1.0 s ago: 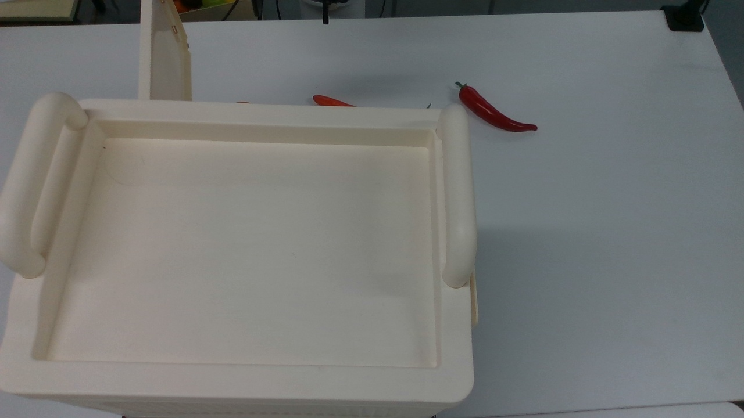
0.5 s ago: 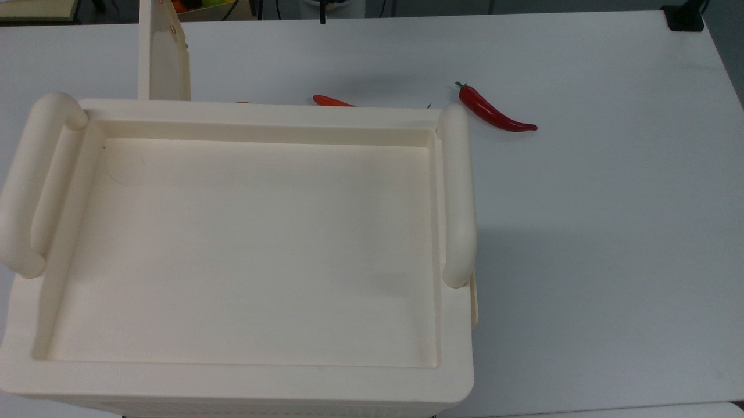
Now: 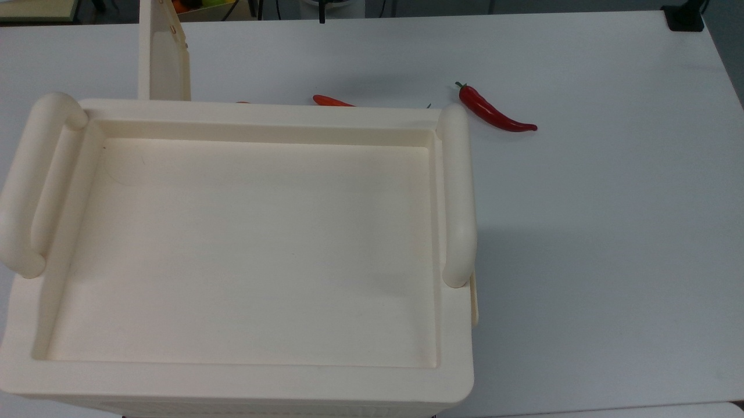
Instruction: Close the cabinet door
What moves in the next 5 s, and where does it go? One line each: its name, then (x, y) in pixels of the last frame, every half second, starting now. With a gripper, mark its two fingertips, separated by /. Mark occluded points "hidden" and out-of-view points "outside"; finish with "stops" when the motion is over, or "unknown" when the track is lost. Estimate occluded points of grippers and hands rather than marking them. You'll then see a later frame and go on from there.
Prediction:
cream cabinet door: (170, 77) (170, 77) (170, 77) (170, 77) (170, 77) (170, 77) (170, 77) (170, 77) (178, 77) (225, 88) (277, 145)
black robot gripper: (253, 16)/(322, 22) (268, 23)/(304, 26) (277, 26)/(289, 27) (271, 23)/(277, 23) outside outside outside outside (134, 40)/(142, 40) (176, 77)/(183, 77) (193, 111)/(200, 111)

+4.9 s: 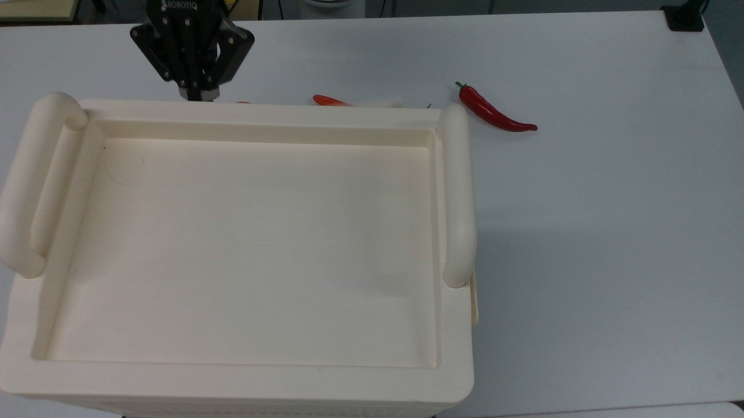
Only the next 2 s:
black robot gripper: (193, 109)/(200, 109) (213, 117)/(221, 117) (251, 110)/(259, 110) (279, 63)/(288, 64) (268, 37)/(303, 41)

